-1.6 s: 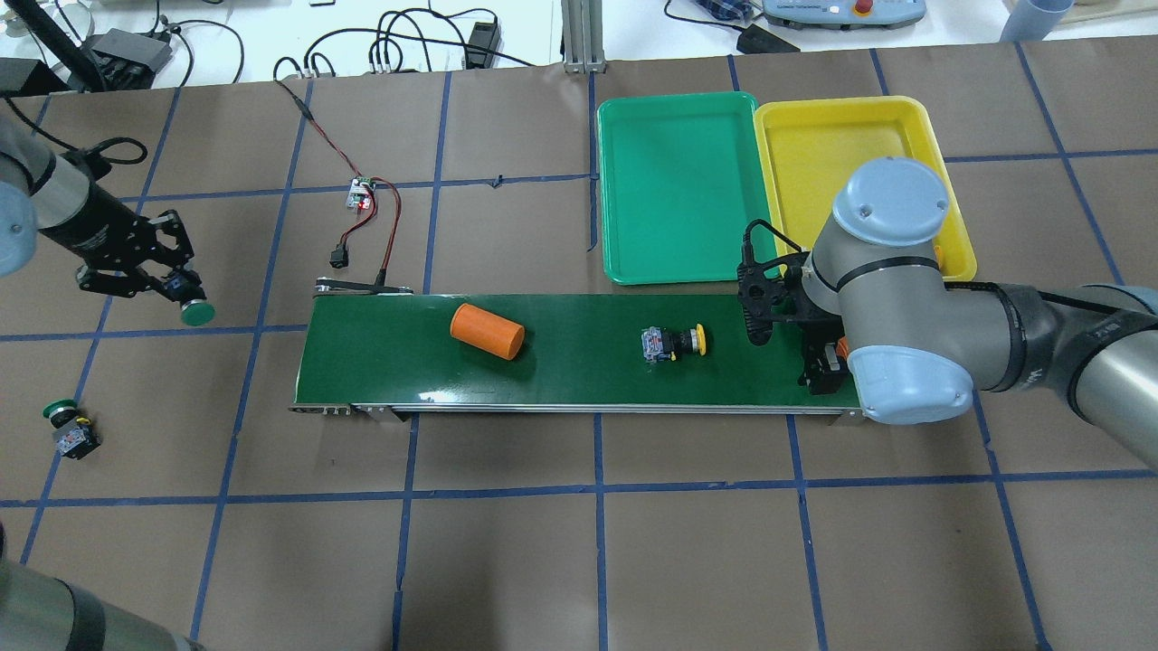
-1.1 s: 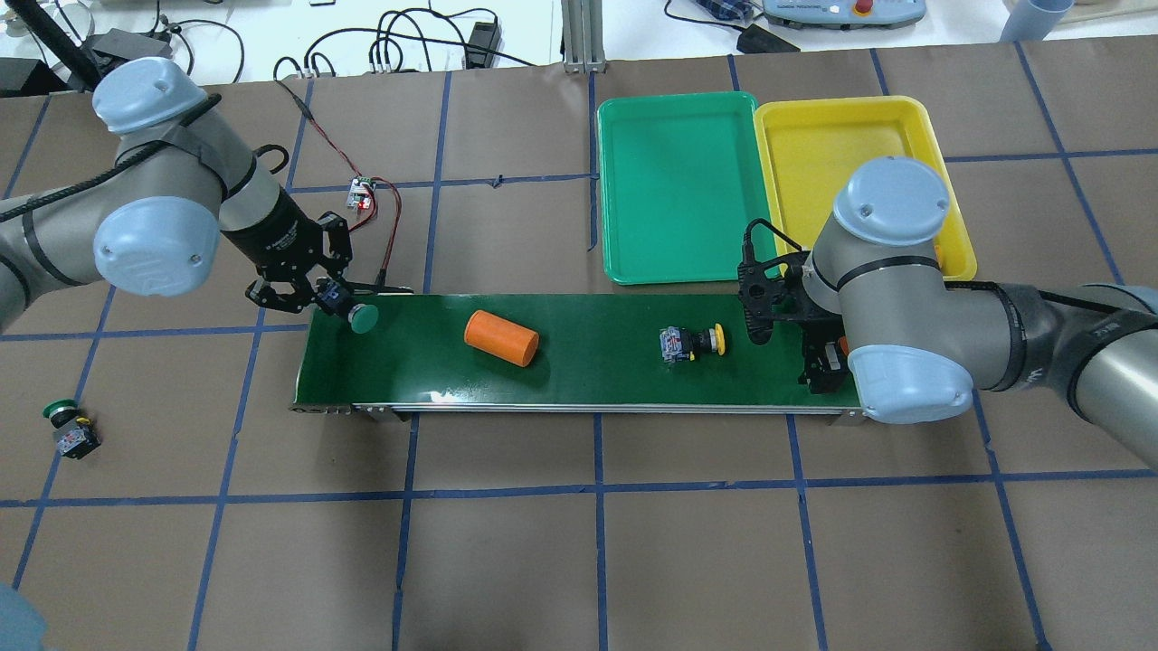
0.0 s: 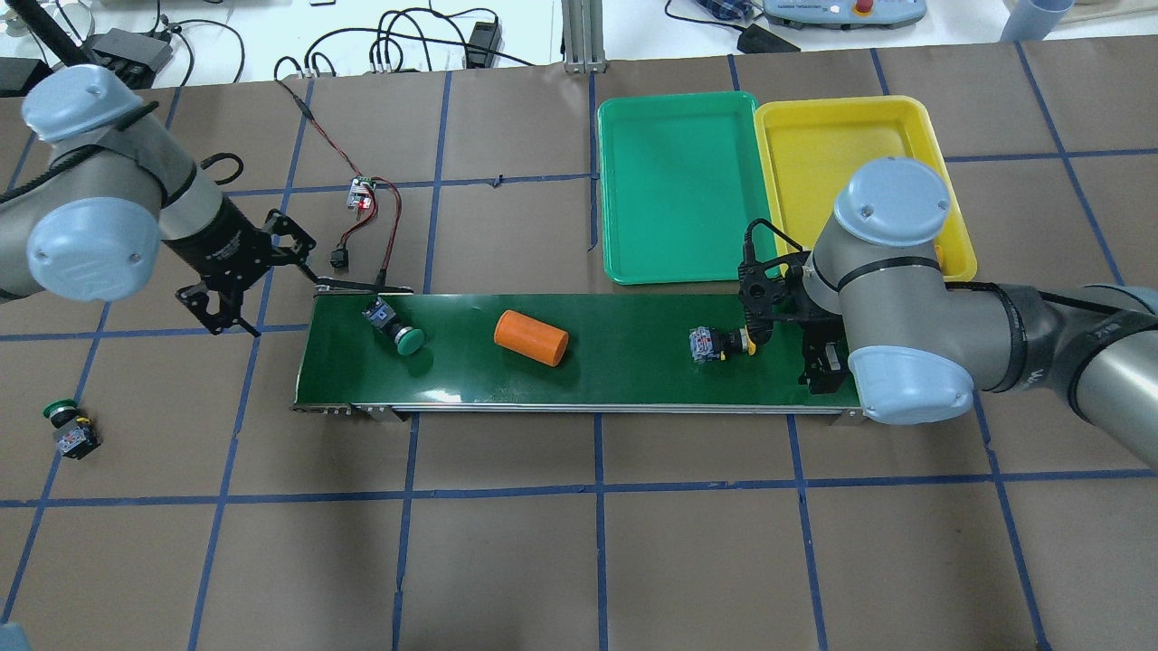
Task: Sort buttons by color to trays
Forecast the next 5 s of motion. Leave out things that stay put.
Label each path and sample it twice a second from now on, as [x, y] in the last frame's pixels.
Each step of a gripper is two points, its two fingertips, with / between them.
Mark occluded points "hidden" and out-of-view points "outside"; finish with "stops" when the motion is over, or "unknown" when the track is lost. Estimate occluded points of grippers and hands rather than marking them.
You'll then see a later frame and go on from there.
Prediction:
green push button: [393, 325] [406, 326] [419, 327] [432, 327] [445, 327] [458, 327] [472, 327] [485, 327] [498, 327] [512, 327] [527, 327]
green push button: [72, 430] [72, 430] [72, 430] [72, 430] [72, 430] [65, 427] [133, 377] [221, 314] [301, 312] [351, 320] [364, 323]
yellow push button: [722, 342] [736, 342] [750, 342] [765, 342] [777, 342] [790, 343] [821, 308] [856, 263] [847, 250] [837, 242] [836, 239]
plain orange cylinder: [530, 338] [544, 338] [558, 338] [572, 338] [585, 338] [598, 338] [612, 338] [626, 338] [640, 338] [654, 338] [668, 338]
robot's left gripper: [264, 334]/[315, 285] [108, 368]/[171, 327] [67, 408]/[129, 373] [42, 432]/[106, 400] [47, 450]/[104, 421] [66, 442]/[92, 428] [96, 383]/[123, 368] [214, 328]/[239, 309] [318, 325]/[337, 304] [353, 337]/[369, 314] [341, 345]/[377, 297]
robot's right gripper: [805, 378]/[793, 313] [805, 378]/[793, 313] [805, 378]/[793, 314] [805, 378]/[793, 314] [804, 378]/[792, 316] [797, 365]/[790, 328] [802, 340]/[797, 313] [858, 281]/[857, 255] [857, 244]/[856, 221] [858, 254]/[856, 208] [870, 288]/[864, 229]

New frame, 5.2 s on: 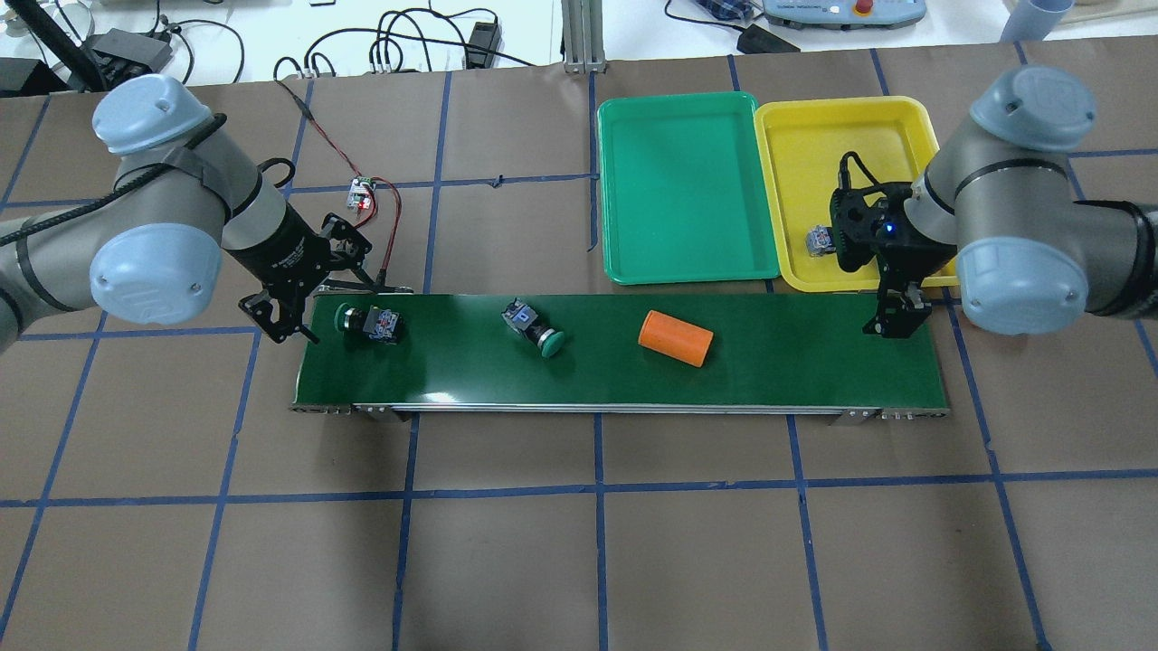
green push button: [534, 327] [547, 327] [560, 327] [571, 327] [584, 327] [601, 327] [616, 327] [631, 327] [645, 327] [659, 327] [673, 327]
green push button: [369, 324] [382, 324] [395, 324] [406, 324] [418, 324] [436, 324] [450, 324] [465, 324] [478, 324] [493, 324] [506, 324]
plain orange cylinder: [675, 338] [690, 338] [704, 338] [716, 338] [728, 338] [747, 338] [762, 338] [778, 338] [793, 338] [806, 338] [819, 338]
robot's left gripper: [321, 339]/[369, 287] [249, 324]/[326, 283] [226, 254]/[316, 233] [255, 207]/[343, 202] stops
robot's right gripper: [869, 327]/[858, 264] [861, 374]/[849, 309] [854, 378]/[841, 314] [844, 384]/[831, 319] stops

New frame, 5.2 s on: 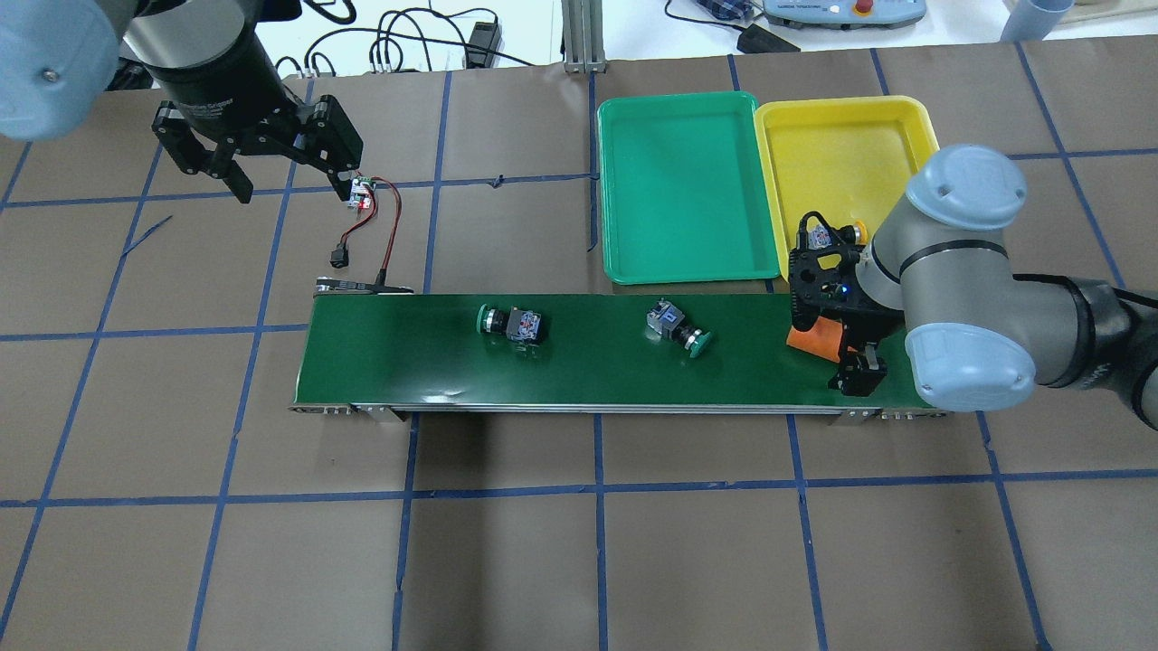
green push button: [678, 327] [692, 327] [705, 327] [718, 327] [731, 327] [744, 327] [758, 327] [771, 327] [784, 328] [785, 333] [782, 321]
green push button: [512, 324] [525, 324] [537, 324] [550, 324] [563, 324] [576, 324] [589, 324] [602, 324] [615, 324] [628, 324] [639, 324]
plain orange cylinder: [825, 338] [838, 339] [852, 344] [865, 347] [879, 347] [894, 347] [907, 347] [914, 347] hidden hidden [1020, 398]
robot's right gripper: [835, 383]/[829, 319] [834, 383]/[829, 319] [834, 383]/[829, 319] [834, 383]/[829, 319] [834, 383]/[829, 319] [834, 382]/[829, 319] [834, 382]/[829, 318] [826, 382]/[822, 318] [809, 382]/[806, 319] [807, 380]/[804, 322] [805, 363]/[803, 336]

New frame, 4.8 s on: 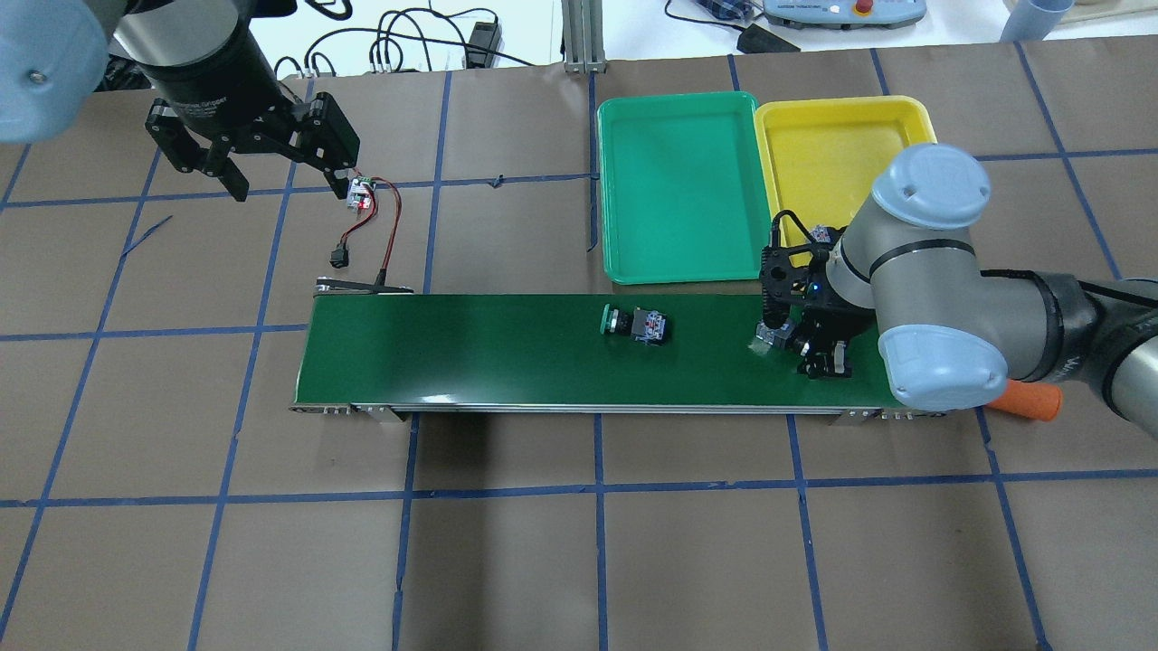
green push button: [784, 336] [779, 296] [774, 256] [721, 227] [708, 238] [709, 225] stops
green push button: [635, 324] [646, 324] [656, 324] [673, 324] [686, 324] [699, 324] [714, 324] [728, 324] [742, 324] [757, 324] [770, 324]
robot's right gripper: [805, 368]/[803, 335] [806, 352]/[804, 323] [790, 276]/[788, 248] [737, 242]/[733, 216] [738, 253]/[728, 200] [757, 275]/[745, 215] [796, 333]/[787, 268] [811, 366]/[805, 301] stops

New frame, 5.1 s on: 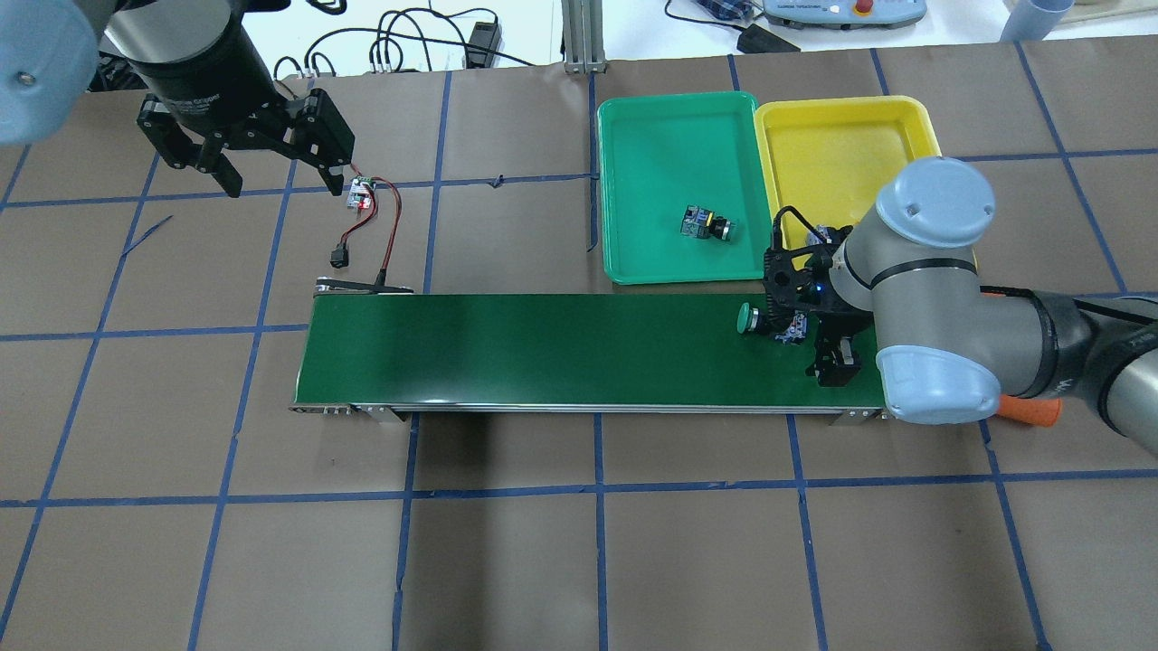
green push button: [773, 324] [786, 322] [795, 332] [794, 302] [746, 250] [707, 236] [684, 247] [662, 257] stops
robot's right gripper: [812, 369]/[806, 304] [811, 368]/[805, 305] [808, 357]/[805, 320] [808, 322]/[806, 293] [764, 257]/[760, 229] [681, 240]/[677, 214] [676, 247]/[670, 209] [709, 248]/[701, 186] [756, 266]/[746, 194] [796, 281]/[792, 197] [798, 257]/[845, 189]

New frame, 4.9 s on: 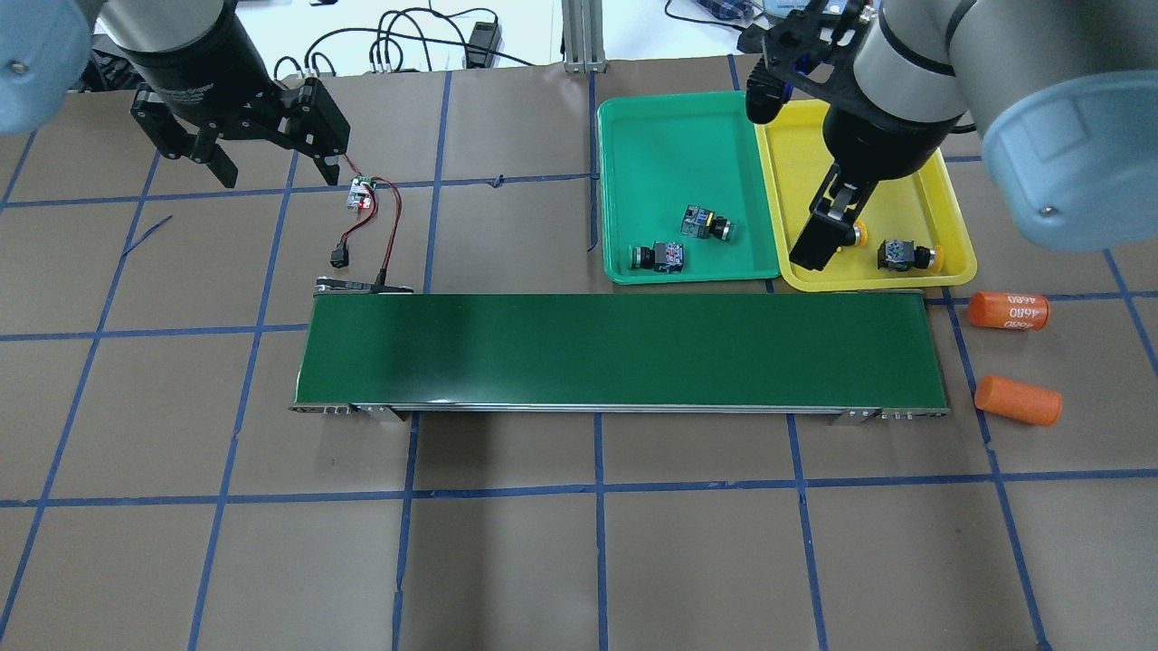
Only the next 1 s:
robot's right gripper: [800, 260]/[841, 188] [780, 221]/[873, 201] [781, 206]/[884, 213]

